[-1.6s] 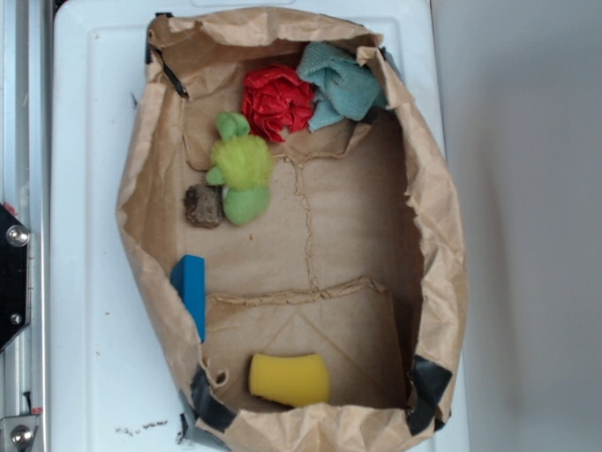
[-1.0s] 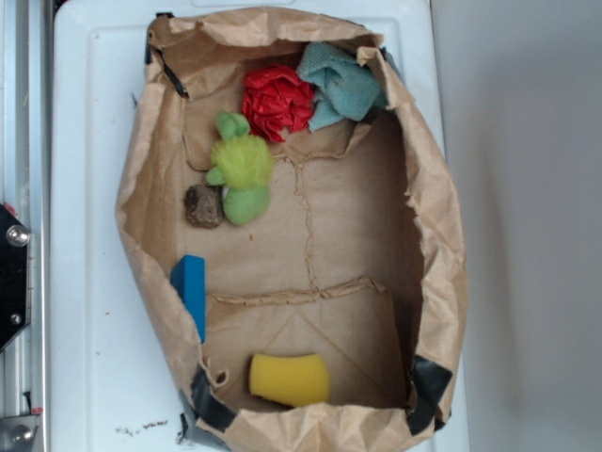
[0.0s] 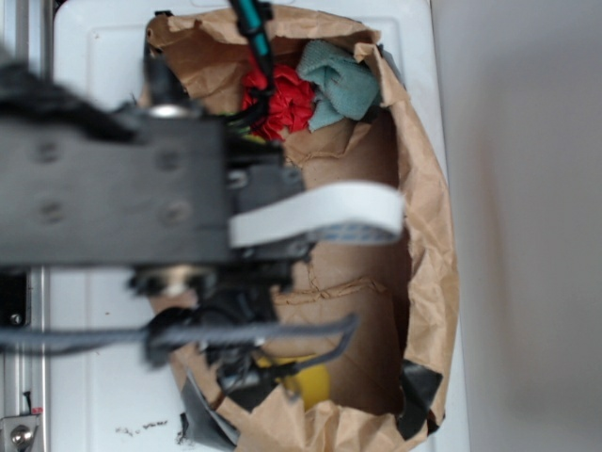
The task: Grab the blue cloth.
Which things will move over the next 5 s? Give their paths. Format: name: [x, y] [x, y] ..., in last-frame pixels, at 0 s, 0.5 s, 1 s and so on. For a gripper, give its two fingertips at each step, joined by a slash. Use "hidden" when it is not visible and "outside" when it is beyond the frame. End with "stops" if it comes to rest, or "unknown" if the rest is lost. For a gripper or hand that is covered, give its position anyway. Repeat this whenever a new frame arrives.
robot's right gripper: [232, 199]/[250, 306] [301, 177]/[327, 276] [311, 171]/[336, 260] [322, 167]/[349, 251] [322, 167]/[349, 251] [317, 162]/[343, 244] [324, 119]/[347, 203] [363, 95]/[390, 177] [354, 97]/[380, 177] [340, 102]/[372, 179] [328, 99]/[362, 177]

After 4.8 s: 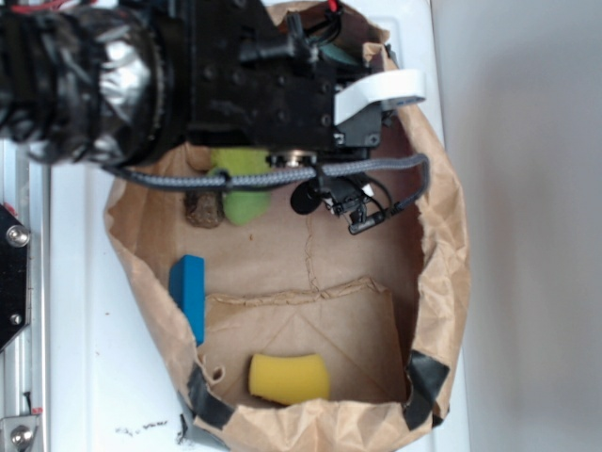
blue cloth: [340, 83] [340, 83] [340, 83] [341, 84] [343, 85] [345, 88] [348, 90] [347, 94] [344, 127] [332, 161] [309, 172]
robot's right gripper: [329, 102]/[362, 179] [328, 92]/[363, 169] [340, 79]/[378, 154] [341, 76]/[379, 150] [355, 84]/[394, 151] [367, 108]/[389, 145] [372, 117]/[383, 138] [366, 123]/[376, 143] [351, 133]/[360, 155] [333, 152]/[341, 178] [301, 166]/[306, 195]

